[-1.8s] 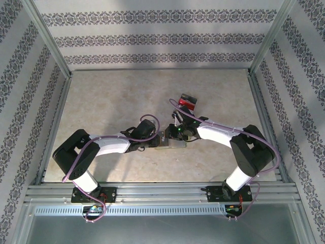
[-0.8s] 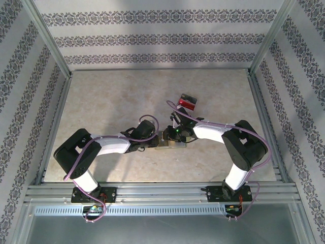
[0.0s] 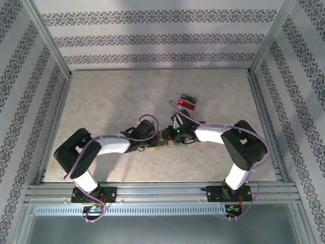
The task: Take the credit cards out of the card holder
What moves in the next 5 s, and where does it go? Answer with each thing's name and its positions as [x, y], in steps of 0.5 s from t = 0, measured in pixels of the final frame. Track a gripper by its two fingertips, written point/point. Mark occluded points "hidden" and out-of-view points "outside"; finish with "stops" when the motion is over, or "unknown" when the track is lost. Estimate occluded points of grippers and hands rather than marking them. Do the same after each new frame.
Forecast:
robot's left gripper: [157, 140]/[158, 140] [157, 135]/[157, 135] [156, 136]/[156, 136] [156, 136]/[156, 136] [155, 136]/[155, 136] [155, 137]/[155, 137] [155, 137]/[155, 137] [159, 132]/[160, 132] [162, 135]/[162, 135] stops
robot's right gripper: [163, 137]/[166, 138] [161, 135]/[164, 136] [161, 134]/[163, 136] [165, 134]/[166, 135] [165, 133]/[166, 134] [168, 134]/[168, 135] [168, 134]/[168, 134] [169, 134]/[169, 134] [168, 133]/[169, 135] [167, 133]/[167, 134] [171, 133]/[171, 133]

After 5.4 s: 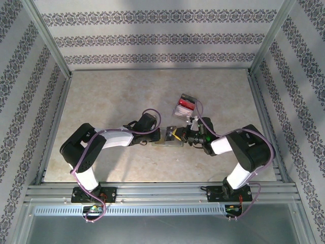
black VIP card: [171, 134] [174, 130] [174, 131] [171, 131] [170, 128] [170, 122] [169, 119] [169, 118] [177, 111] [186, 102] [187, 99]
robot's left gripper: [160, 135]/[160, 135] [158, 131]/[163, 131] [159, 123]/[167, 126] [168, 125]/[171, 127] [171, 123]/[171, 123] [169, 117]/[169, 117] [167, 115]/[167, 115] [162, 112]/[167, 113] [148, 109]/[159, 111] [144, 111]/[156, 113] [143, 112]/[156, 113]
robot's right gripper: [174, 132]/[174, 132] [179, 128]/[179, 128] [176, 129]/[176, 129] [172, 129]/[172, 129] [172, 125]/[173, 125] [173, 122]/[173, 122] [173, 122]/[174, 122] [175, 122]/[175, 122] [184, 108]/[184, 108] [192, 104]/[192, 104] [191, 100]/[191, 100]

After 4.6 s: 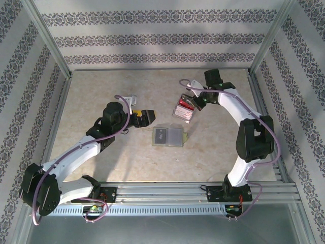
robot's left gripper: [143, 111]/[156, 113] [143, 112]/[156, 113] [142, 112]/[155, 113] [142, 113]/[155, 113] [142, 114]/[155, 114] [142, 114]/[155, 114] [142, 114]/[155, 114] [141, 114]/[154, 114] [141, 114]/[153, 114] [128, 118]/[143, 114] [116, 128]/[130, 121]
robot's right gripper: [193, 101]/[193, 101] [192, 99]/[192, 99] [193, 95]/[193, 95] [194, 95]/[194, 95] [195, 95]/[195, 95] [197, 96]/[197, 96] [197, 97]/[197, 97] [196, 99]/[198, 96] [196, 95]/[200, 92] [175, 115]/[183, 112] [158, 138]/[168, 135]

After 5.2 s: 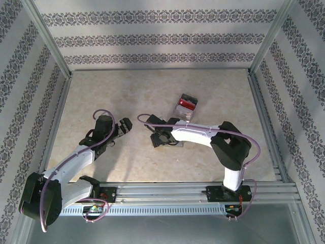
robot's left gripper: [116, 129]/[130, 122] [115, 130]/[129, 122] [116, 130]/[130, 122] [127, 122]/[139, 119] [145, 128]/[152, 128] [151, 134]/[156, 134] [156, 134]/[158, 134] [157, 136]/[158, 136] stops
robot's right gripper: [158, 140]/[169, 136] [156, 140]/[168, 136] [159, 139]/[167, 136] [168, 135]/[176, 132] [178, 138]/[186, 136] [183, 136]/[192, 135] [170, 131]/[177, 131] [164, 135]/[169, 136] stops

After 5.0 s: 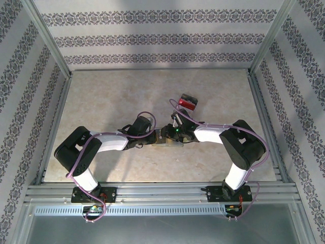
black VIP card: [160, 136] [160, 135] [160, 135] [160, 134] [161, 135] [162, 136] [170, 134] [170, 127] [169, 129] [168, 131] [167, 126]
robot's left gripper: [157, 137]/[157, 137] [157, 137]/[157, 137] [157, 137]/[157, 137] [156, 137]/[156, 137] [156, 137]/[156, 137] [153, 136]/[153, 136] [148, 134]/[151, 134] [154, 118]/[163, 122] [160, 123]/[164, 129] [165, 127]/[165, 129] [163, 123]/[163, 123]
robot's right gripper: [162, 134]/[166, 135] [161, 133]/[164, 135] [159, 132]/[161, 133] [163, 132]/[164, 133] [164, 132]/[164, 132] [166, 135]/[166, 135] [173, 134]/[173, 134] [175, 126]/[175, 126] [176, 130]/[176, 130] [173, 131]/[173, 131] [173, 127]/[175, 124]

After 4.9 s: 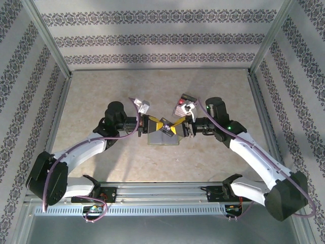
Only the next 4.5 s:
black VIP card: [167, 127] [167, 121] [174, 114] [182, 107] [189, 101] [190, 99] [191, 96] stops
robot's left gripper: [163, 125]/[163, 125] [161, 118]/[161, 118] [161, 117]/[161, 117] [154, 110]/[160, 121] [146, 109]/[157, 117] [145, 113]/[157, 117] stops
robot's right gripper: [172, 127]/[174, 124] [174, 122]/[176, 119] [170, 120]/[170, 119] [178, 112]/[178, 112] [193, 104]/[193, 104] [198, 101]/[198, 101] [196, 96]/[196, 96] stops

